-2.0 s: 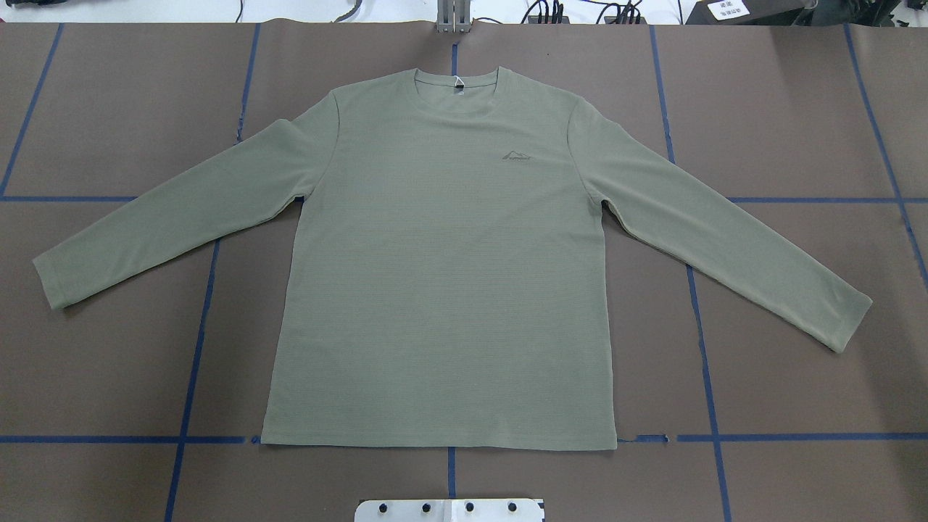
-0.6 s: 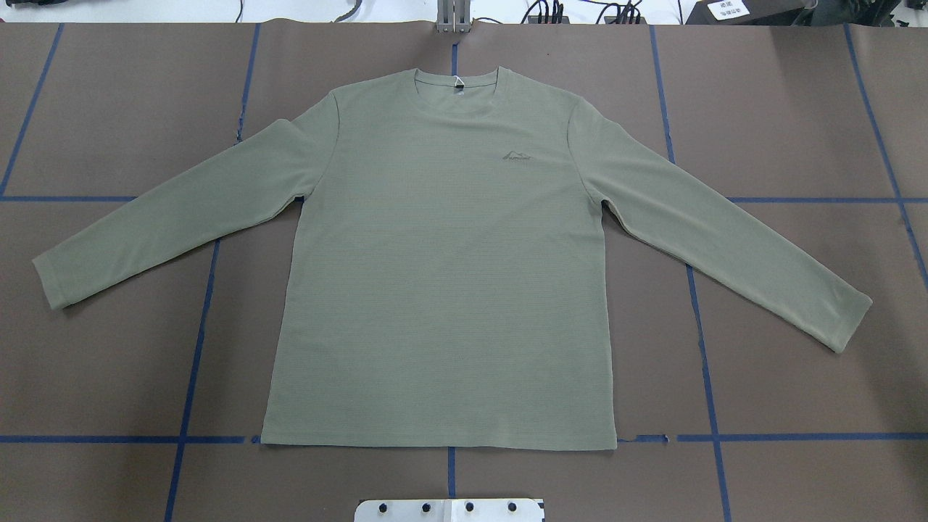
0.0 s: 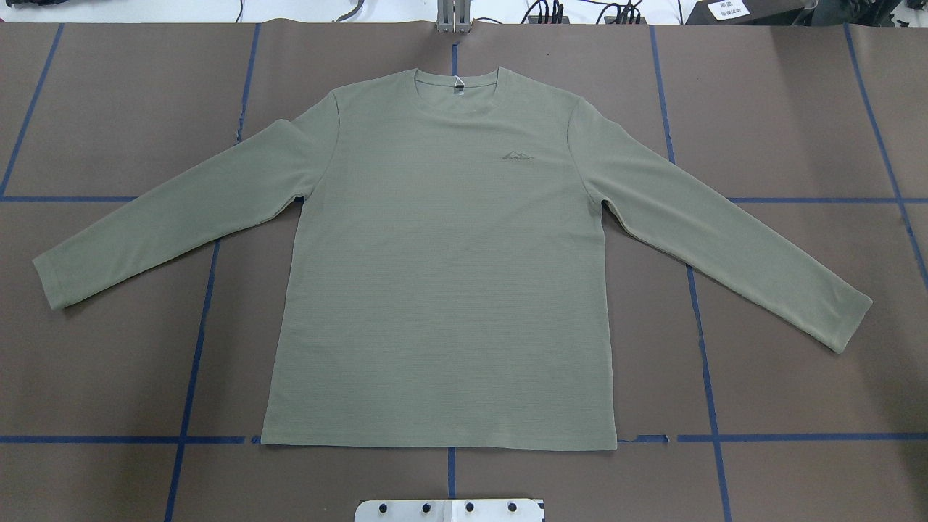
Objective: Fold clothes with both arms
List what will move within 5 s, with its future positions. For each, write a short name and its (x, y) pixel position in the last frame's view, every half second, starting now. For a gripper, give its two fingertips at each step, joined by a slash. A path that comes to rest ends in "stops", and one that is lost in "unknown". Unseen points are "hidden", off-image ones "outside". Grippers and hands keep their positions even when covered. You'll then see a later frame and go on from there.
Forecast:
green long-sleeve shirt: (450, 258) (450, 258) (450, 258) (450, 258) (450, 258) (450, 258) (450, 258) (449, 258) (445, 257) (429, 255) (418, 257)
robot's right gripper: outside (868, 276)/(909, 276) (846, 293)/(882, 292) (848, 298)/(883, 297) (847, 301)/(881, 300) (846, 302)/(876, 301) (849, 297)/(855, 297) (838, 286)/(840, 286) (794, 243)/(796, 243) (655, 139)/(657, 139) (496, 86)/(498, 87)

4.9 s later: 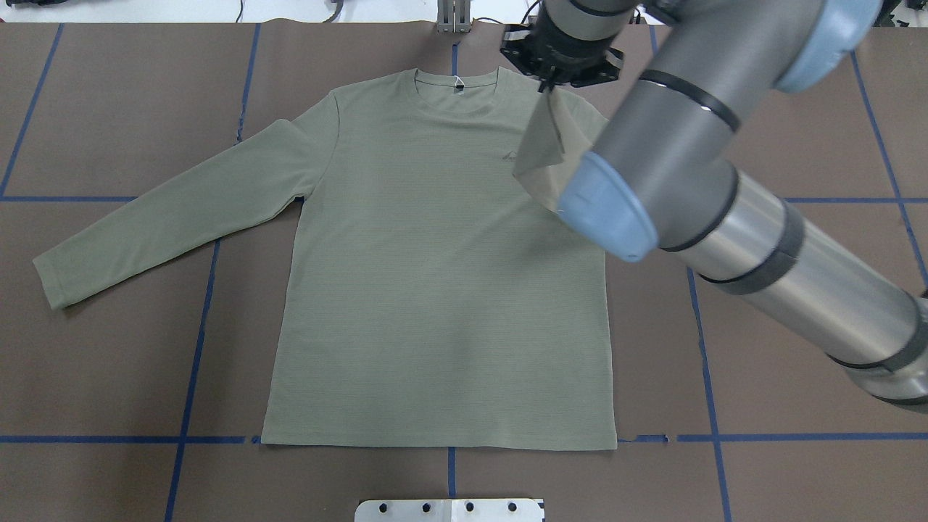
robot's left gripper: outside outside outside outside outside outside outside/(7, 250) outside/(44, 300) (20, 281)/(61, 312) (38, 284)/(71, 308) (44, 288)/(75, 311)
robot's right gripper: (542, 88)/(544, 89) (387, 131)/(389, 131) (351, 139)/(355, 140) (317, 117)/(360, 135) (343, 84)/(400, 107) (502, 72)/(564, 81) (712, 126)/(772, 117) (819, 165)/(875, 151) (829, 168)/(885, 154) stops

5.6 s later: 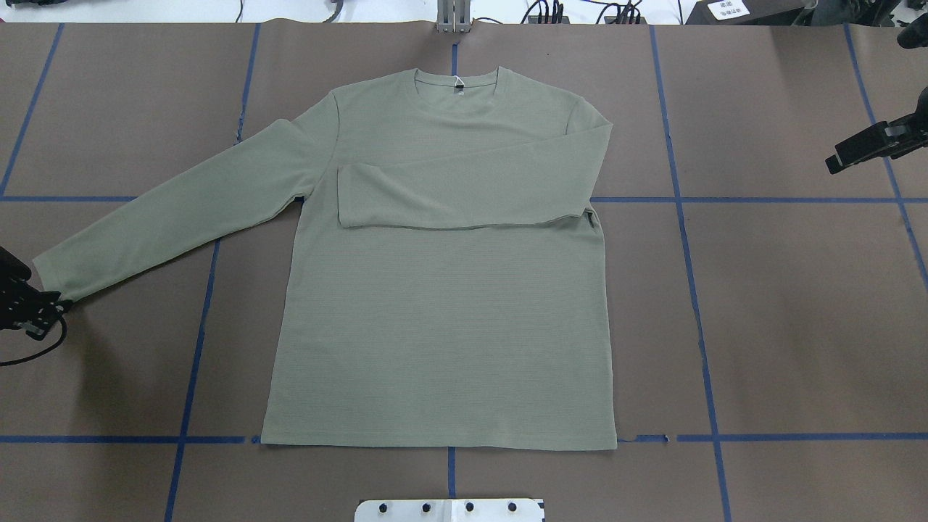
green long-sleeve shirt: (416, 258) (419, 258) (431, 257) (439, 257) (445, 260) stops
robot's left gripper: (57, 296)/(72, 307) (80, 288)/(81, 288) (144, 180)/(145, 180) (256, 87)/(257, 88) (411, 72)/(412, 72) (504, 148)/(505, 149) (531, 183)/(537, 186) (508, 191)/(561, 209) (408, 161)/(459, 185) (264, 100)/(305, 136) (212, 93)/(250, 130)
robot's right gripper: (830, 168)/(886, 154) (830, 167)/(886, 153) (831, 166)/(887, 152) (834, 164)/(891, 150) (835, 163)/(892, 150) (836, 163)/(893, 150) (836, 161)/(892, 148) (814, 149)/(870, 135) (679, 138)/(737, 131) (545, 146)/(602, 142) (459, 176)/(505, 175)

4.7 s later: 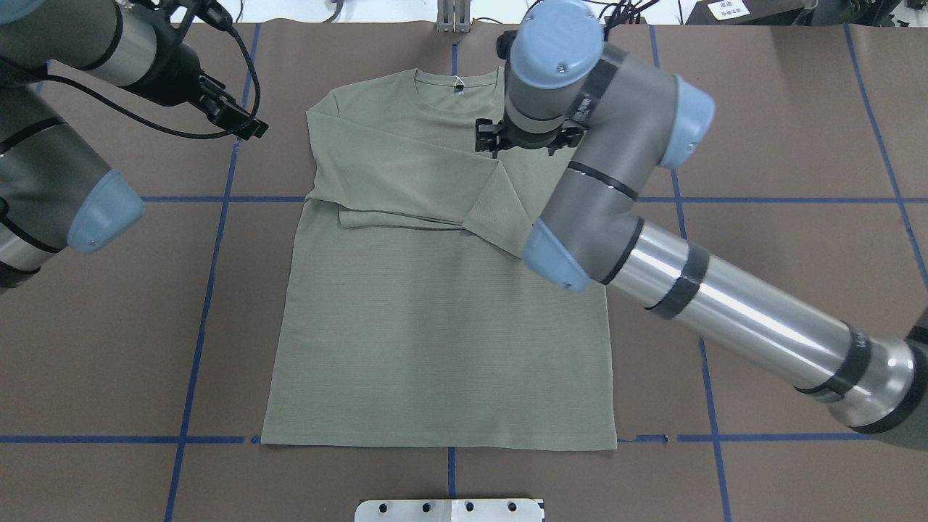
robot's left gripper: (225, 94)/(264, 130) (210, 93)/(248, 130) (209, 93)/(248, 130) (209, 94)/(248, 131) (209, 94)/(248, 131) (210, 95)/(251, 129) (211, 95)/(252, 129) (212, 95)/(253, 130) (212, 96)/(253, 130) (195, 143)/(241, 168) (203, 244)/(254, 255)
robot's right gripper: (495, 154)/(548, 152) (447, 197)/(486, 194) (454, 214)/(481, 211) (462, 220)/(483, 217) (465, 223)/(477, 221) (477, 211)/(477, 211) (548, 168)/(548, 168) (596, 148)/(598, 148) (565, 157)/(602, 147) (547, 190)/(602, 189) (559, 288)/(617, 299)

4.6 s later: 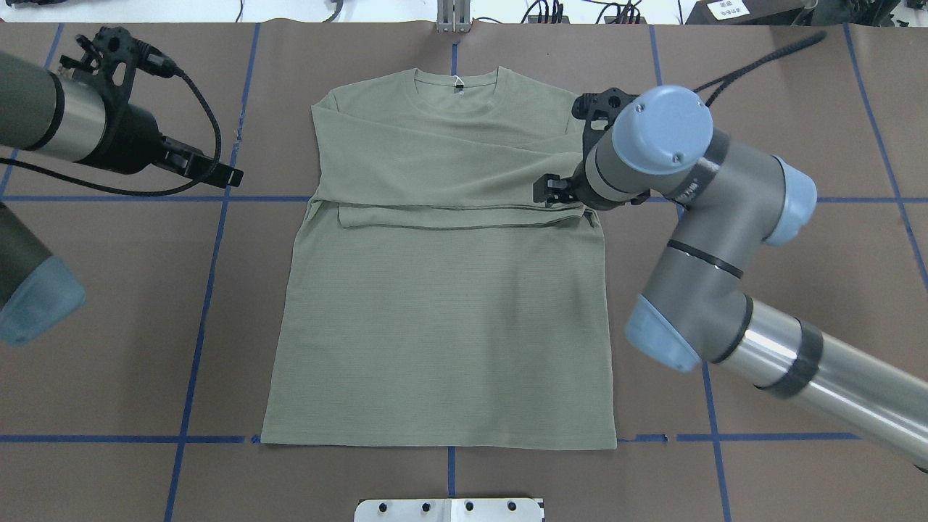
robot's left gripper: (192, 159)/(240, 181) (209, 260)/(259, 269) (249, 355)/(289, 351) (251, 416)/(287, 410) (252, 430)/(285, 424) (259, 434)/(284, 427) (260, 435)/(282, 430) (272, 432)/(273, 432) (283, 430)/(284, 430) stops
robot's right gripper: (550, 204)/(605, 205) (558, 304)/(617, 316) (566, 358)/(623, 377) (566, 361)/(623, 382) (566, 361)/(623, 381) (566, 361)/(623, 381) (566, 361)/(623, 382) (567, 364)/(624, 384) (588, 401)/(637, 424) (591, 428)/(640, 450) (590, 433)/(634, 451)

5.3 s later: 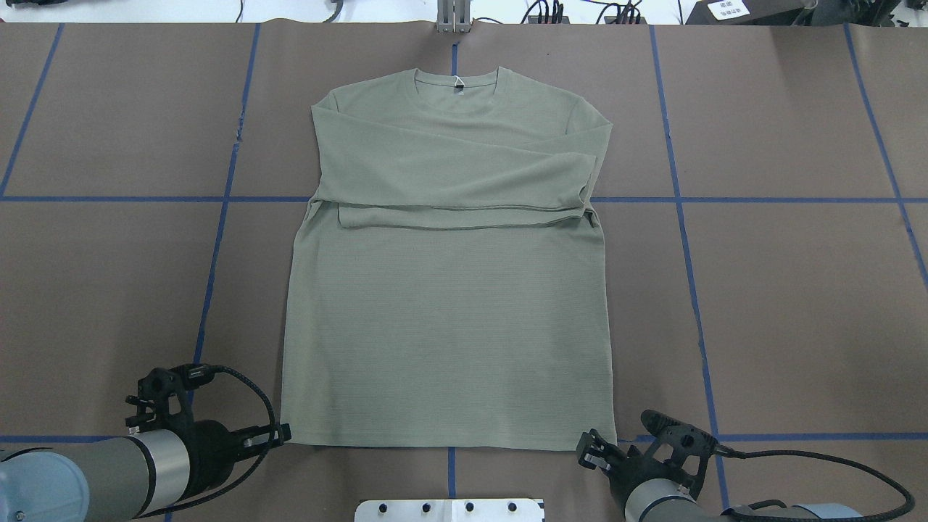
green long-sleeve shirt: (451, 264) (451, 264) (452, 278) (456, 329) (455, 314) (449, 269) (448, 250) stops
robot's left gripper: (287, 430)/(289, 430) (287, 429)/(288, 429) (287, 430)/(289, 430) (257, 476)/(259, 476) (240, 443)/(242, 443) (251, 266)/(253, 266) (269, 169)/(271, 169) (301, 154)/(302, 154) (302, 157)/(304, 157) (297, 162)/(328, 165) (276, 230)/(327, 236)
robot's right gripper: (590, 435)/(629, 451) (598, 438)/(614, 445) (609, 437)/(610, 438) (665, 467)/(667, 468) (664, 424)/(667, 425) (617, 294)/(619, 295) (600, 192)/(602, 193) (598, 153)/(599, 154) (601, 153)/(602, 153) (580, 164)/(606, 170) (575, 168)/(628, 178)

